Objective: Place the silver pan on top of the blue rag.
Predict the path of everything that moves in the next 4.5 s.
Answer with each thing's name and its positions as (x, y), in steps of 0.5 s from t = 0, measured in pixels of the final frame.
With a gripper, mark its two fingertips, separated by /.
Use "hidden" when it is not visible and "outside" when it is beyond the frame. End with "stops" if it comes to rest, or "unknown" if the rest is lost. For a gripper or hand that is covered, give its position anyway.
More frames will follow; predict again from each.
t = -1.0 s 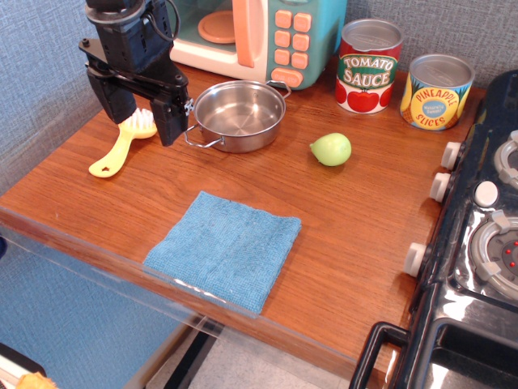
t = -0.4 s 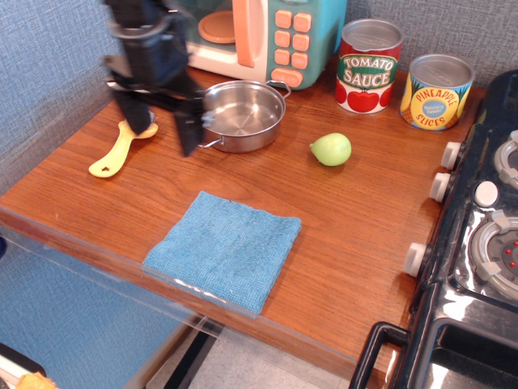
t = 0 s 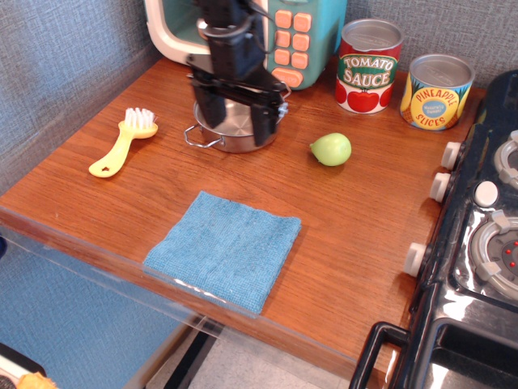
silver pan: (239, 116) (236, 115) (225, 112) (230, 86) (205, 56) (186, 137) (184, 199) (195, 220) (206, 233) (206, 233)
black gripper: (214, 126)/(261, 144) (244, 132)/(283, 147) (244, 126)/(263, 135) (237, 65)/(250, 72) (206, 23)/(219, 29) (192, 114)/(206, 115) (199, 186)/(215, 183) (212, 205)/(231, 206) (215, 195)/(246, 223) (160, 102)/(210, 126)

